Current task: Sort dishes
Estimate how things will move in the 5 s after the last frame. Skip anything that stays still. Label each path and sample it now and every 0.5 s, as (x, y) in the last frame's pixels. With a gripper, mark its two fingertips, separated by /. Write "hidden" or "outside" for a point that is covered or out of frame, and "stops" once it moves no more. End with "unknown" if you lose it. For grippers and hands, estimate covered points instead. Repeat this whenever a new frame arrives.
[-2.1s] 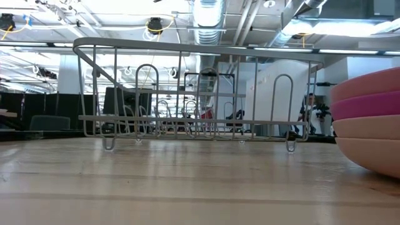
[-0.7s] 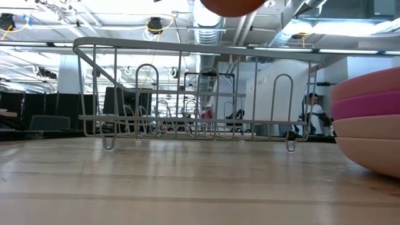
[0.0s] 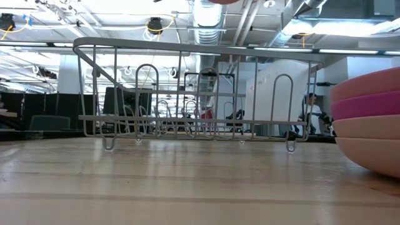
wire dish rack: (198, 92) (198, 92) (198, 92) (198, 92) (198, 92) (198, 92) (195, 93) (186, 94) (178, 95) stops
orange plate: (223, 1) (234, 0) (235, 2) (246, 4) (251, 14) (241, 25) (231, 39) (221, 57) (211, 74) (205, 90) (203, 99)
robot's left gripper: outside outside outside outside outside (129, 25)/(128, 9) (109, 48)/(103, 36) (85, 69)/(80, 70) (82, 68)/(75, 72) (83, 61)/(77, 63) (99, 55)/(95, 58)
robot's right gripper: outside outside outside outside outside outside (227, 8)/(227, 8) (210, 40)/(210, 40) (209, 33)/(209, 33) (200, 50)/(200, 50) (201, 59)/(200, 54)

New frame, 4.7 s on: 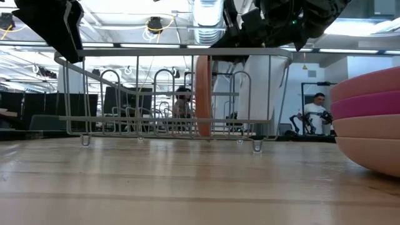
wire dish rack: (174, 95) (176, 95) (169, 95) (169, 95) (170, 95) (184, 90) (191, 89) (189, 89) (185, 90) stops
orange plate: (204, 96) (202, 101) (195, 101) (194, 101) (195, 101) (208, 99) (213, 99) (211, 99) stops
robot's left gripper: (84, 60)/(78, 62) (107, 53)/(104, 55) (97, 70)/(93, 76) (97, 73)/(93, 79) (106, 76)/(103, 79) (128, 66)/(127, 66) (136, 65)/(136, 64) (131, 70)/(128, 66) (123, 75)/(115, 71) (128, 68)/(124, 68) (124, 66)/(120, 68)
robot's right gripper: (200, 54)/(200, 54) (200, 56)/(198, 46) (199, 37)/(197, 18) outside outside outside outside outside outside outside outside

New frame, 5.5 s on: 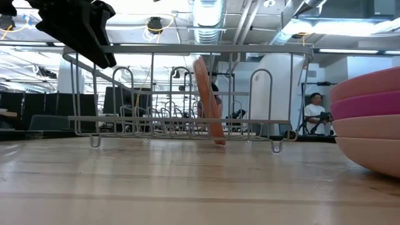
wire dish rack: (187, 94) (187, 94) (188, 94) (192, 93) (202, 92) (218, 95) (232, 97) (242, 97) stops
orange plate: (209, 100) (210, 100) (210, 100) (213, 100) (221, 101) (232, 103) (242, 103) (251, 103) stops
robot's left gripper: (117, 65)/(111, 66) (116, 65)/(109, 64) (112, 46)/(101, 42) (115, 52)/(112, 51) (143, 44)/(143, 44) (163, 55)/(163, 55) (175, 53)/(175, 53) (188, 46)/(188, 43) (192, 1)/outside outside outside

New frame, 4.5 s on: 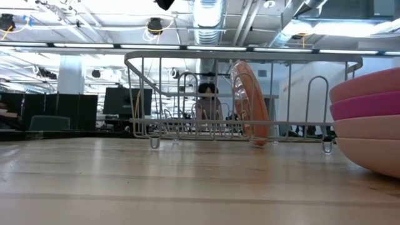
robot's left gripper: outside outside outside outside outside (223, 7)/outside (221, 9)/(221, 1) outside (235, 14)/(232, 3) (251, 2)/outside (275, 1)/outside

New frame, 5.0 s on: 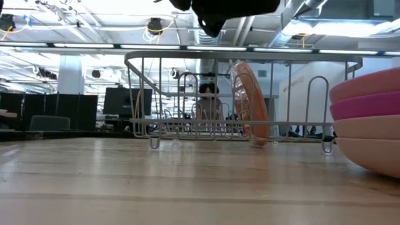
pink plate: (374, 86) (374, 86) (380, 88) (389, 90) (387, 73) (375, 40) (368, 25) (357, 45) (346, 54) (333, 40) (311, 34)
magenta plate: (373, 108) (373, 108) (379, 109) (388, 110) (392, 111) stops
peach plate: (373, 129) (373, 129) (380, 129) (389, 129) (394, 129) stops
peach plate: (376, 154) (376, 154) (382, 152) (391, 148) (395, 147) stops
robot's left gripper: (275, 1)/outside (272, 6)/outside (271, 9)/outside (271, 9)/outside (270, 17)/(272, 4) (274, 19)/outside (277, 14)/outside (273, 23)/outside (265, 41)/(286, 2) (269, 35)/(280, 16) (266, 32)/(268, 30)
robot's right gripper: outside outside outside outside outside outside outside (370, 32)/(370, 32) (356, 37)/(356, 37) (341, 17)/(341, 17) (340, 14)/(340, 14)

